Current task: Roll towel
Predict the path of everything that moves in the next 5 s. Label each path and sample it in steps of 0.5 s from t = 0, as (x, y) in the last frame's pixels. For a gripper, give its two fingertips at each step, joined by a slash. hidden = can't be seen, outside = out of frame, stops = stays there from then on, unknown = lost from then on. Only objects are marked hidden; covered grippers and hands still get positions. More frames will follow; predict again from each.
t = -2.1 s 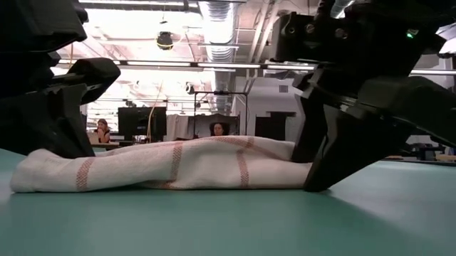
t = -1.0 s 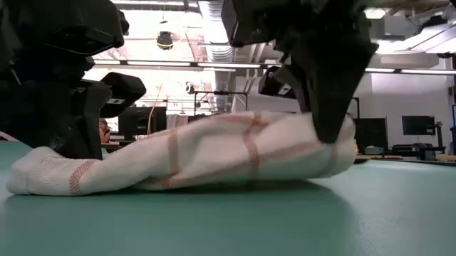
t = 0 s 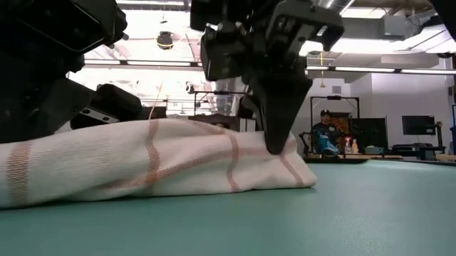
white towel with red stripes: (139, 161) (121, 158) (121, 158) (121, 158) (121, 159) (130, 160) (139, 161) (146, 161) (146, 159) (143, 160) (131, 156)
left gripper: (0, 162)/(18, 155) (41, 87)/(48, 82) outside outside outside outside outside (64, 165)/(70, 155) (63, 164)/(68, 155) (58, 163)/(63, 154) (40, 140)/(46, 130)
right gripper: (275, 154)/(271, 146) (271, 173)/(266, 162) (271, 173)/(266, 162) (271, 173)/(266, 162) (271, 173)/(266, 162) (271, 173)/(266, 162) (271, 173)/(266, 162) (270, 168)/(265, 158) (264, 142)/(255, 135) (177, 118)/(182, 116) (167, 157)/(171, 155)

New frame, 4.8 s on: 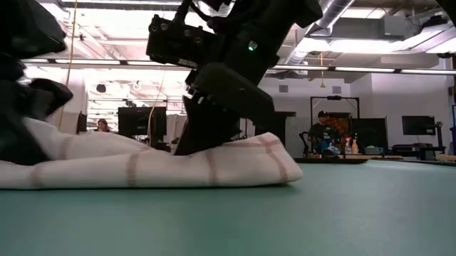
white towel with red stripes: (139, 161) (118, 150) (110, 154) (107, 158) (107, 158) (121, 162) stops
left gripper: (50, 162)/(56, 152) (26, 106)/(32, 96) outside outside (26, 92)/(30, 90) (40, 145)/(53, 140) (37, 158)/(53, 153) stops
right gripper: (175, 159)/(178, 156) (155, 156)/(159, 153) (152, 155)/(156, 153) (152, 156)/(157, 153) (152, 156)/(157, 153) (164, 152)/(169, 149) (234, 102)/(232, 98) (224, 112)/(215, 97) (237, 168)/(230, 138) (236, 182)/(233, 148) (229, 180)/(225, 145)

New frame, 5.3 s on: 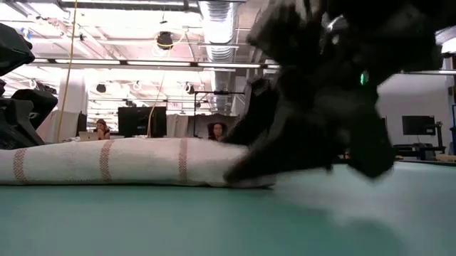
white towel with red stripes: (125, 163) (125, 164) (126, 164) (128, 153) (123, 153) (111, 156) (106, 153) (104, 149) (103, 145) (103, 139) (103, 141)
left gripper: (37, 158)/(52, 153) (37, 158)/(52, 153) (33, 159)/(47, 154) (8, 157)/(18, 152) outside outside outside (0, 142)/(11, 135) (1, 144)/(15, 135) (4, 148)/(21, 135) (18, 137)/(38, 127)
right gripper: (225, 178)/(219, 142) (222, 183)/(228, 154) (226, 179)/(231, 159) (237, 141)/(239, 131) (233, 135)/(235, 127) (216, 142)/(219, 136) (213, 149)/(216, 142) (214, 155)/(217, 147) (210, 152)/(214, 144) (203, 142)/(208, 135) (206, 145)/(211, 138)

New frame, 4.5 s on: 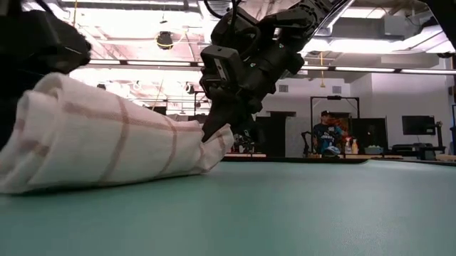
white towel with red stripes: (103, 139) (103, 141) (102, 142) (101, 144) (102, 144) (106, 145) (118, 146) (128, 146) (130, 148) (137, 154) (141, 159)
left gripper: (4, 148)/(21, 135) (18, 137)/(38, 127) (32, 125)/(55, 119) (46, 114)/(71, 110) (96, 128)/(113, 124) (136, 134)/(146, 130) (137, 108)/(146, 106) (129, 91)/(137, 89) (93, 108)/(102, 105) (98, 133)/(106, 128) (70, 148)/(85, 143)
right gripper: (203, 142)/(208, 135) (206, 145)/(211, 138) (209, 149)/(213, 141) (212, 152)/(216, 144) (210, 151)/(214, 144) (210, 152)/(215, 144) (220, 158)/(224, 149) (229, 163)/(232, 154) stops

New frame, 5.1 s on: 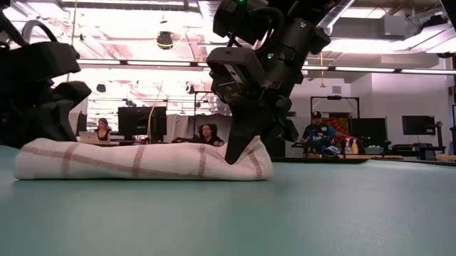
white towel with red stripes: (142, 161) (144, 160) (145, 159) (143, 158) (137, 158) (131, 160) (130, 159) (130, 159) (132, 159) (135, 159) (138, 159)
left gripper: (63, 152)/(80, 148) (61, 152)/(78, 148) (59, 152)/(76, 148) (55, 152)/(72, 148) (47, 152)/(66, 148) (41, 152)/(61, 148) (40, 152)/(60, 148) (39, 152)/(60, 148) (44, 151)/(64, 147) (51, 150)/(70, 146) (57, 149)/(76, 145)
right gripper: (229, 164)/(232, 154) (233, 162)/(236, 153) (235, 159)/(237, 150) (241, 135)/(235, 131) (248, 125)/(232, 122) (248, 165)/(232, 151) (240, 140)/(226, 134) (221, 146)/(211, 142) (227, 140)/(221, 136) (238, 128)/(237, 124) (250, 116)/(253, 112)

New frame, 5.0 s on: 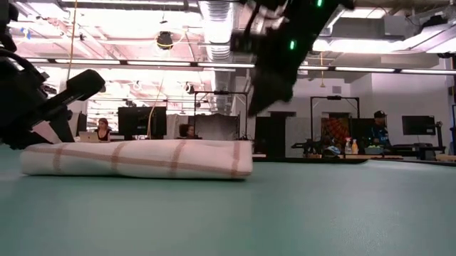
white towel with red stripes: (138, 159) (138, 159) (138, 160) (138, 160) (131, 160) (125, 159) (118, 152) (111, 150) (108, 149) stops
left gripper: (57, 149)/(76, 145) (58, 149)/(76, 145) (59, 149)/(76, 145) (55, 149)/(73, 145) (33, 147)/(54, 143) (11, 146)/(34, 141) (2, 139)/(16, 135) (0, 139)/(9, 135) (20, 132)/(27, 127) (52, 115)/(61, 110) (70, 109)/(80, 105)
right gripper: (250, 116)/(253, 112) (235, 151)/(231, 135) (224, 180)/(217, 154) (230, 179)/(232, 158) (236, 175)/(237, 159) (243, 172)/(242, 160) (235, 148)/(236, 140) (221, 153)/(224, 145) (215, 163)/(218, 153) (213, 163)/(216, 153) (211, 164)/(215, 154)

